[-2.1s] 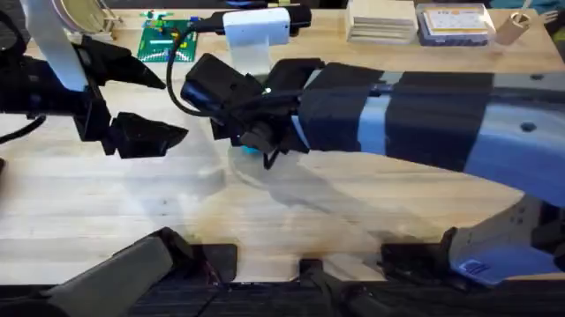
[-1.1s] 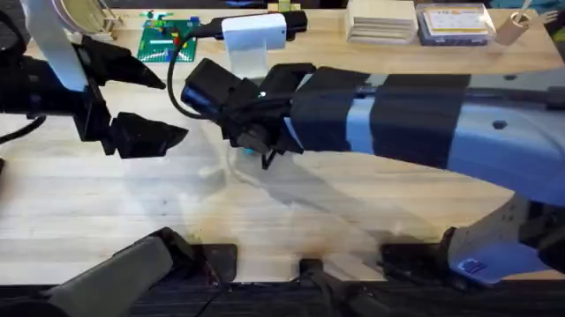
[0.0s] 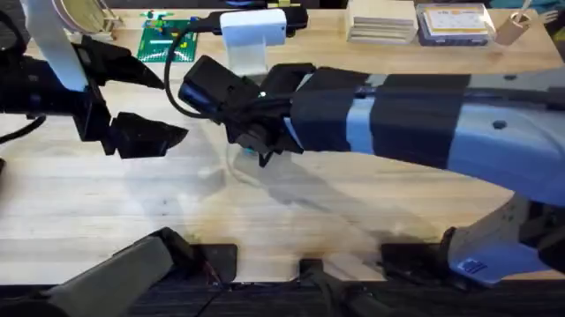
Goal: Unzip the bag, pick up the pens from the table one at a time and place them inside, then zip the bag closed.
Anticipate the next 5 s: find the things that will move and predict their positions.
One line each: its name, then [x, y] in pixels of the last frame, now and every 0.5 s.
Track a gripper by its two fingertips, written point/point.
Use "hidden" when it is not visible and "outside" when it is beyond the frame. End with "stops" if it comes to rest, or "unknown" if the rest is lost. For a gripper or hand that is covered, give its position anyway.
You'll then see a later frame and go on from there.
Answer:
robot's left gripper: [165, 85]/[188, 125] [165, 85]/[188, 125] [165, 85]/[188, 125] [176, 92]/[192, 129] [192, 95]/[199, 132] [207, 100]/[219, 138] [230, 96]/[238, 132] [238, 96]/[246, 130] [240, 103]/[244, 122] [242, 112]/[242, 112] [243, 112]/[243, 112]
robot's right gripper: [251, 116]/[260, 115] [255, 115]/[255, 115] [257, 110]/[257, 110] [255, 108]/[255, 108] [255, 108]/[255, 108] [255, 108]/[255, 108] [255, 107]/[255, 107] [255, 107]/[255, 107] [255, 107]/[255, 107] [255, 107]/[255, 107] [269, 103]/[269, 103]

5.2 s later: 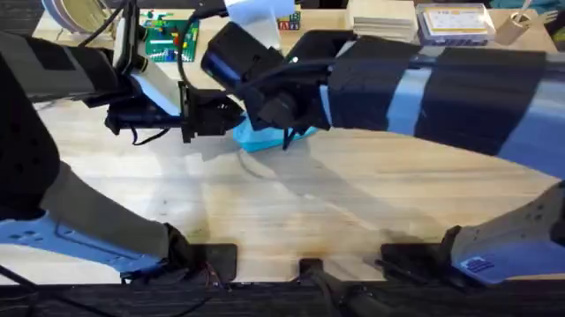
blue zippered pencil bag: [281, 122] [282, 121] [282, 120] [283, 120] [283, 119] [301, 114] [321, 108] stops
robot's left gripper: [243, 112]/[243, 113] [243, 113]/[243, 113] [243, 113]/[243, 113] [243, 113]/[243, 113] [243, 112]/[243, 112] [245, 111]/[245, 111] [242, 112]/[243, 112] [242, 112]/[242, 112] [242, 112]/[242, 112] [242, 111]/[243, 113] [238, 96]/[244, 127]
robot's right gripper: [277, 101]/[277, 101] [293, 94]/[294, 94] [310, 88]/[310, 88] [325, 80]/[325, 80] [341, 83]/[341, 83] [359, 93]/[359, 93] [384, 95]/[394, 98] [379, 92]/[419, 105] [413, 64]/[463, 85] [407, 80]/[467, 81] [442, 79]/[509, 81]

